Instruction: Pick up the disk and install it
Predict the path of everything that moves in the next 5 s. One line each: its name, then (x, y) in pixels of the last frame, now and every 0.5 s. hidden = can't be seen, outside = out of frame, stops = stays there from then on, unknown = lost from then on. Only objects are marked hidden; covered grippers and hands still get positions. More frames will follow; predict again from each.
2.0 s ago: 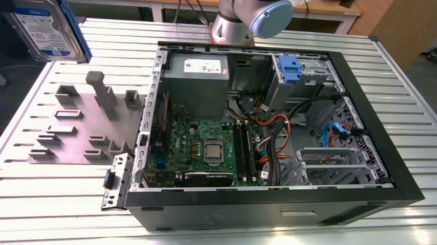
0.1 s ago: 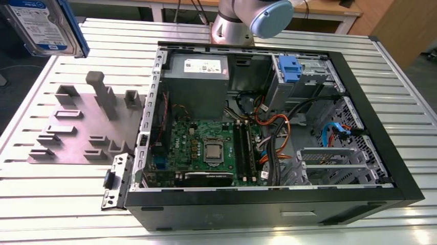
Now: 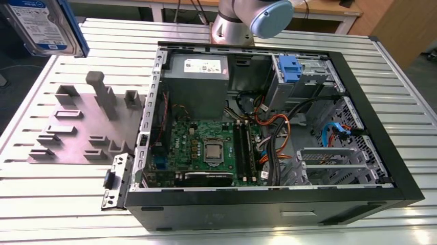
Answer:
hard disk in blue caddy: (44, 24) (43, 22) (41, 21) (40, 19) (39, 17) (38, 15) (37, 13) stops

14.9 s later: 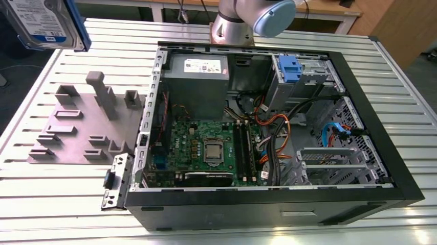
hard disk in blue caddy: (42, 17) (42, 18) (43, 18) (44, 18) (44, 19) (43, 20) (42, 21) (41, 23) (40, 25) (39, 27) (38, 29)

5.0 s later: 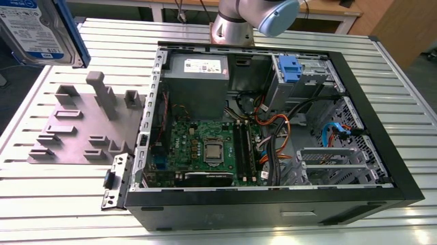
hard disk in blue caddy: (38, 29) (40, 29) (42, 29) (45, 29) (46, 29) (47, 29) (48, 29) stops

